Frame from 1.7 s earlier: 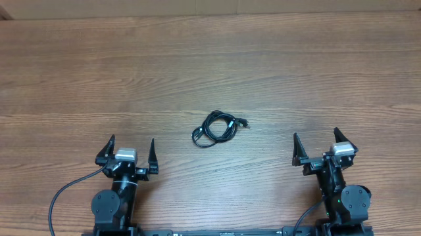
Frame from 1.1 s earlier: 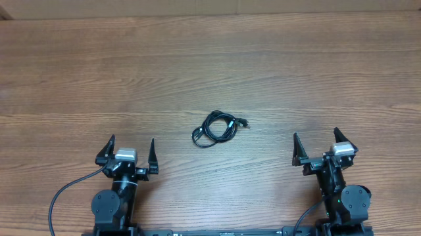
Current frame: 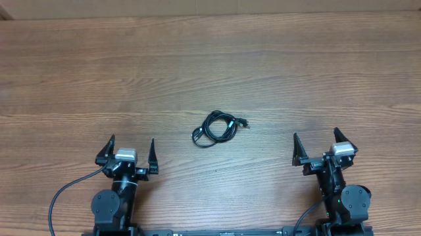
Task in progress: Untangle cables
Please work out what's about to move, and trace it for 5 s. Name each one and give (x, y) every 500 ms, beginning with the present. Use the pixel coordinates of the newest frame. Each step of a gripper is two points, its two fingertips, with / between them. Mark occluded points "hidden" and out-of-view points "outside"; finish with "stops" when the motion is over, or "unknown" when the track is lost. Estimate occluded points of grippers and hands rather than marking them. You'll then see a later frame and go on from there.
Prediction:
robot's left gripper: (116, 137)/(152, 140) (116, 137)/(152, 140) (116, 137)/(152, 140) (116, 137)/(152, 140) (116, 137)/(152, 139) (115, 136)/(151, 138) (115, 122)/(151, 124) (145, 107)/(176, 114) (178, 109)/(207, 120) (173, 112)/(202, 121) (177, 108)/(206, 118)

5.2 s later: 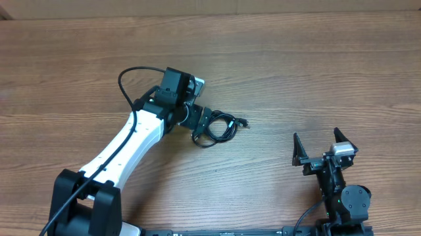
black cable bundle: (218, 128) (218, 128) (217, 128) (216, 133) (222, 133) (230, 130) (244, 134) (258, 140) stops
robot's left gripper: (180, 106)/(208, 116) (192, 106)/(213, 117) (200, 120)/(210, 126) (205, 125)/(205, 125) (216, 121)/(216, 121) (226, 123)/(226, 123) (237, 126)/(237, 126) (253, 129)/(253, 129) (258, 128)/(258, 128) stops
robot's right gripper: (297, 134)/(333, 129) (297, 134)/(333, 129) (297, 134)/(333, 129) (297, 134)/(333, 129) (295, 134)/(330, 129) (287, 140)/(316, 138) (278, 135)/(305, 132) (276, 131)/(291, 130) (274, 137)/(281, 137) stops

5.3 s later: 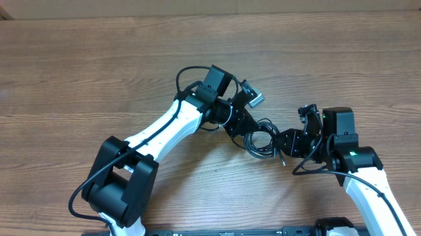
black cable bundle: (260, 140) (259, 138) (261, 138) (241, 134) (243, 137) (246, 138) (246, 138) (253, 138) (261, 139) (268, 140) (264, 141)
robot's left gripper: (257, 127)/(257, 127) (258, 126)/(258, 126) (262, 125)/(262, 125) (236, 122)/(236, 122) (243, 125)/(244, 125) (228, 114)/(243, 124) (237, 124)/(247, 131) (239, 127)/(246, 132) (251, 122)/(251, 122) (266, 127)/(266, 127) (264, 129)/(264, 129)
robot's right gripper: (275, 139)/(279, 139) (276, 139)/(279, 140) (279, 141)/(279, 141) (297, 146)/(297, 146) (278, 139)/(285, 141) (278, 140)/(287, 141) (276, 139)/(289, 142) (275, 140)/(291, 143) (280, 140)/(292, 142) (281, 140)/(287, 142) (284, 144)/(284, 144)

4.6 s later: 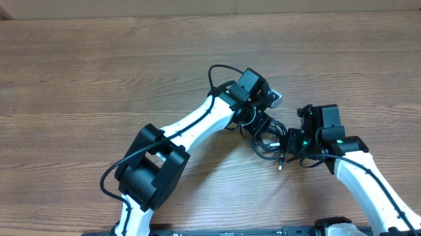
black cable bundle: (267, 140) (264, 141) (263, 142) (266, 143) (266, 142) (265, 143) (265, 143) (264, 145) (263, 143) (258, 137) (258, 131)
robot's left gripper: (266, 127)/(266, 127) (261, 130)/(261, 130) (260, 129)/(260, 129) (265, 131)/(265, 132) (265, 132)/(265, 132) (264, 131)/(264, 131) (262, 132)/(262, 132) (257, 137)/(257, 137) (254, 135)/(254, 135) (249, 128)/(249, 128) (251, 122)/(251, 122)
robot's right gripper: (284, 141)/(285, 141) (283, 145)/(285, 145) (281, 148)/(287, 150) (282, 149)/(284, 149) (280, 147)/(285, 148) (281, 147)/(281, 147) (281, 148)/(281, 148) (290, 154)/(290, 154) (307, 163)/(308, 163) (284, 140)/(300, 148) (273, 137)/(288, 141)

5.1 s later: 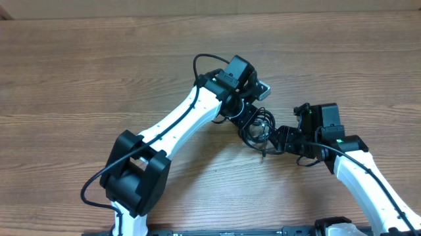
black cable bundle: (259, 130) (261, 132) (258, 133) (252, 133) (246, 133) (243, 134) (245, 137) (246, 138) (247, 137) (251, 137) (256, 137)
robot's left gripper: (252, 121)/(252, 121) (253, 121)/(253, 121) (243, 116)/(243, 117) (241, 114)/(241, 114) (235, 107)/(235, 108) (230, 121)/(230, 121) (238, 124)/(238, 124) (233, 123)/(233, 123) (241, 123)/(241, 123) (243, 125)/(243, 125) (243, 120)/(247, 127)
robot's right gripper: (271, 139)/(286, 142) (281, 141)/(281, 141) (314, 155)/(323, 164) (281, 133)/(299, 143) (260, 120)/(276, 123) (263, 112)/(280, 116) (254, 126)/(264, 125) (252, 125)/(264, 123) (254, 124)/(264, 122) (256, 118)/(259, 117) (264, 124)/(264, 124)

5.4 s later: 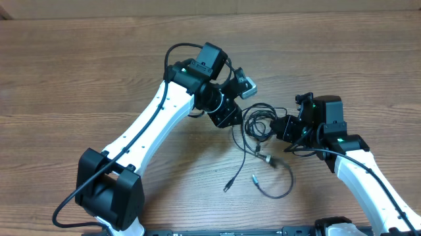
black cable bundle: (260, 138) (260, 138) (260, 139) (260, 139) (259, 134) (247, 115) (242, 128) (241, 127) stops
robot's left gripper: (235, 113)/(241, 121) (234, 99)/(249, 112) (243, 89)/(254, 107) (254, 106)/(261, 120) (251, 112)/(251, 112) (251, 86)/(252, 86) stops
robot's right gripper: (273, 125)/(273, 125) (270, 127)/(270, 127) (269, 127)/(269, 127) (269, 127)/(269, 127) (282, 139)/(291, 145) (268, 112)/(281, 118) (263, 111)/(273, 115) (259, 116)/(267, 127) (252, 128)/(258, 142) (260, 131)/(264, 139) (254, 135)/(258, 143)

